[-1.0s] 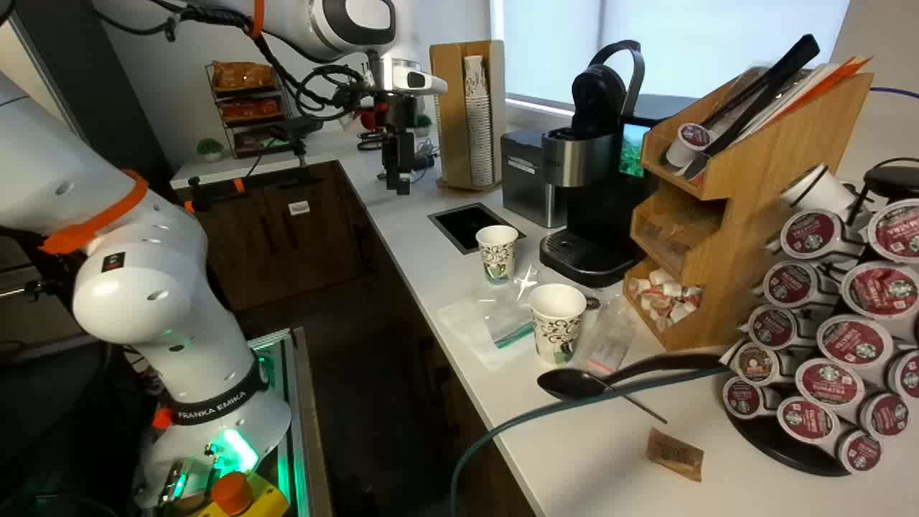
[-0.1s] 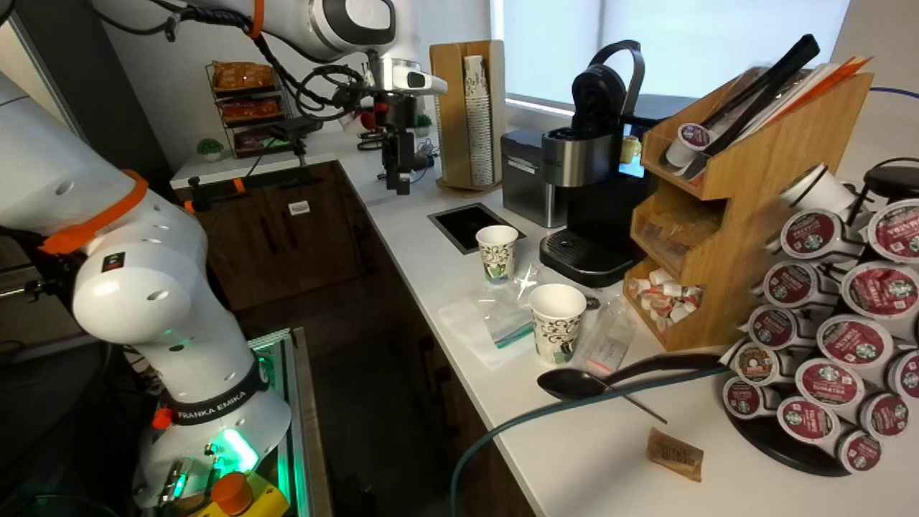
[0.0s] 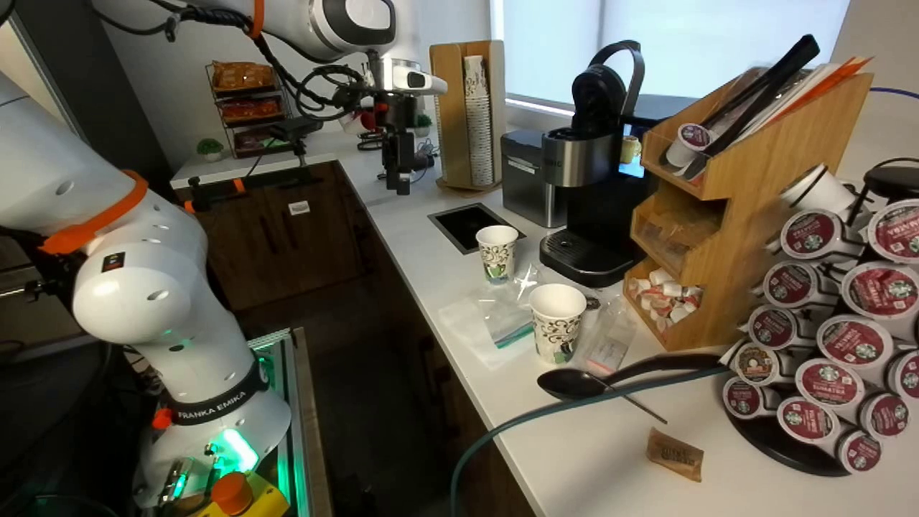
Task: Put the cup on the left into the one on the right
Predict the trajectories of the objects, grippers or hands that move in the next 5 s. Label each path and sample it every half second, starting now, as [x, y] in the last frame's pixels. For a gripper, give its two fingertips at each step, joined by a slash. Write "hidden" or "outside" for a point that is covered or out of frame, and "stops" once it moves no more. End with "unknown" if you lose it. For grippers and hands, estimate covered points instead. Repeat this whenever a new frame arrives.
gripper: [404, 195]/[394, 191] [404, 195]/[394, 191] [404, 195]/[394, 191] [404, 195]/[394, 191] [405, 195]/[394, 191] [432, 203]/[430, 193] [450, 212]/[453, 200] [458, 213]/[463, 197] [467, 220]/[476, 200] [470, 231]/[480, 210] [479, 246]/[489, 224]

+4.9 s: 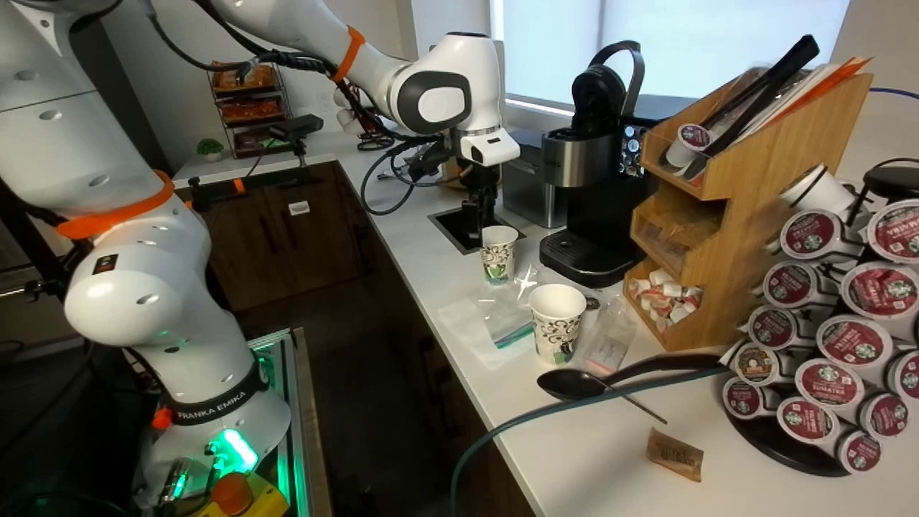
patterned paper cup: [497, 254] [498, 254] [498, 253] [499, 243] [485, 218] [468, 215] [489, 202] [524, 205] [557, 225] [555, 262] [554, 271]
gripper: [479, 247]/[489, 225] [479, 254]/[489, 233] [490, 266]/[494, 255] [496, 247]/[497, 246] [486, 217]/[486, 216] [476, 215]/[475, 214] [493, 202]/[493, 201] [522, 208]/[522, 207] [543, 231]/[544, 229] [534, 273]/[535, 272] [527, 270]/[529, 269]

